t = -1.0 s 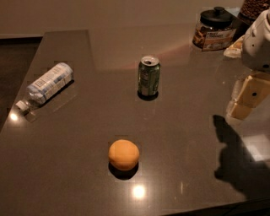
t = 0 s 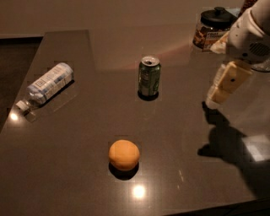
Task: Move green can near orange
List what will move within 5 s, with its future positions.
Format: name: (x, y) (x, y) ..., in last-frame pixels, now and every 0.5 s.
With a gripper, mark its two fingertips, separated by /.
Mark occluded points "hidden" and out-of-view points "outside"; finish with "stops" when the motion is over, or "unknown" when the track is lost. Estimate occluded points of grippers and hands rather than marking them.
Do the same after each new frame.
green can: (149, 76) (149, 76) (149, 76) (149, 76) (149, 76) (148, 77) (148, 77) (148, 79) (146, 86) (140, 96) (136, 105)
robot gripper: (211, 105)/(212, 49) (190, 92)/(198, 44) (169, 83)/(184, 42) (155, 81)/(174, 43) (144, 81)/(165, 46) (139, 80)/(149, 60) (139, 78)/(144, 64) (140, 81)/(144, 64) (138, 89)/(142, 68) (133, 101)/(136, 78) (131, 111)/(132, 86)

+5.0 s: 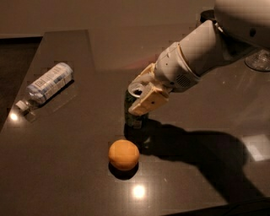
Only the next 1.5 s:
green can: (136, 105) (138, 110) (138, 112) (138, 113)
robot gripper: (131, 111)/(132, 86) (133, 117)/(133, 91) (133, 119)/(133, 93) (133, 121)/(133, 94)

